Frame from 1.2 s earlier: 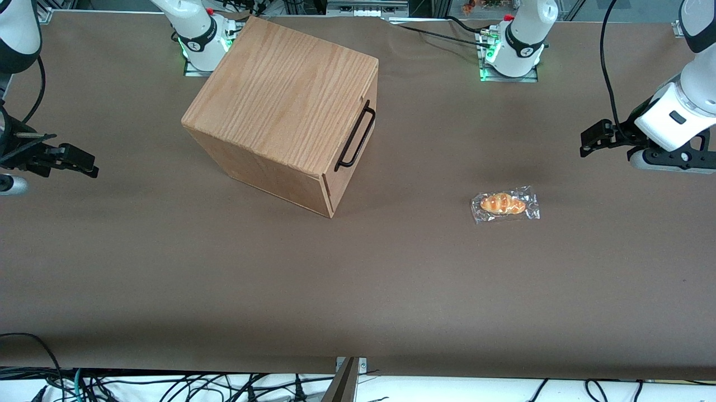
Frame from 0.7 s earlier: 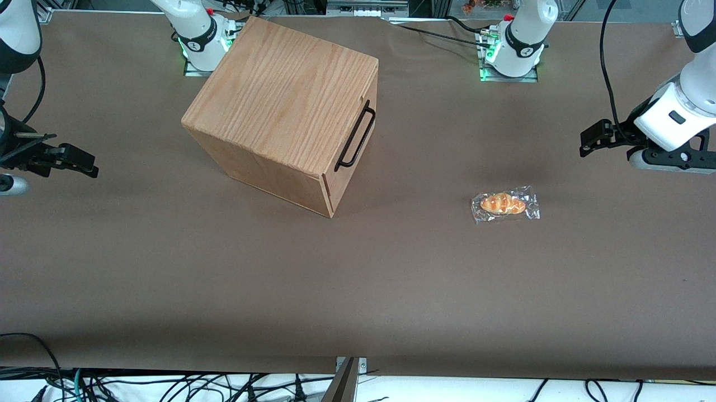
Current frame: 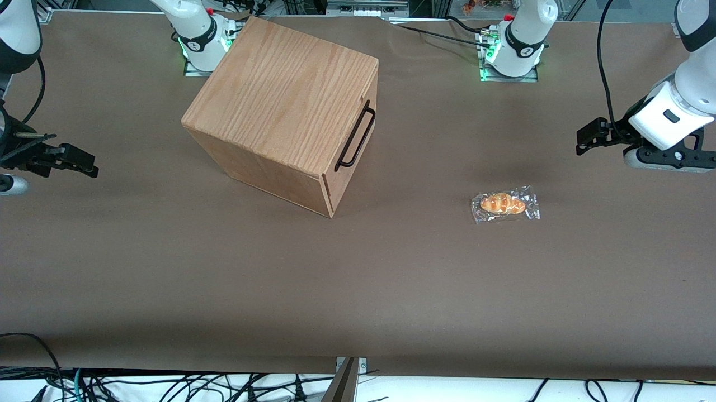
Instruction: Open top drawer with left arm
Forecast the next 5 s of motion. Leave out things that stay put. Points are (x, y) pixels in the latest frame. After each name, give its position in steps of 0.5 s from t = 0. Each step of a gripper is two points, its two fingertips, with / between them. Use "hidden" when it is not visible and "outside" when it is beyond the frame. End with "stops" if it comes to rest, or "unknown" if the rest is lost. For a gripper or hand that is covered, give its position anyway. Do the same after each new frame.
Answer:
wooden top drawer with black handle: (294, 114) (294, 114) (294, 114) (294, 114) (294, 114) (294, 114) (294, 114) (294, 114) (300, 116) (315, 122) (334, 130)
gripper: (579, 150)/(623, 154) (582, 150)/(626, 153) (553, 147)/(596, 154) (462, 143)/(498, 157) (382, 132)/(417, 148) (363, 134)/(396, 150) (357, 133)/(388, 149) (361, 138)/(391, 153) (367, 139)/(397, 154) (386, 144)/(416, 158) (401, 150)/(432, 164)

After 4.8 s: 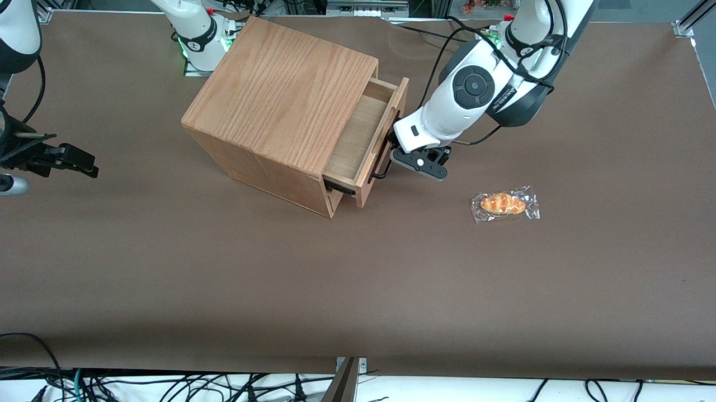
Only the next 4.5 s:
wooden top drawer with black handle: (326, 126) (345, 134) (364, 141) (378, 145) stops
gripper: (394, 147)/(425, 161) (412, 155)/(443, 169) (431, 163)/(462, 177) (447, 169)/(478, 183) (447, 168)/(478, 182) (452, 158)/(483, 171) (489, 142)/(524, 156) (552, 147)/(597, 156) (572, 146)/(619, 151) (571, 144)/(618, 148)

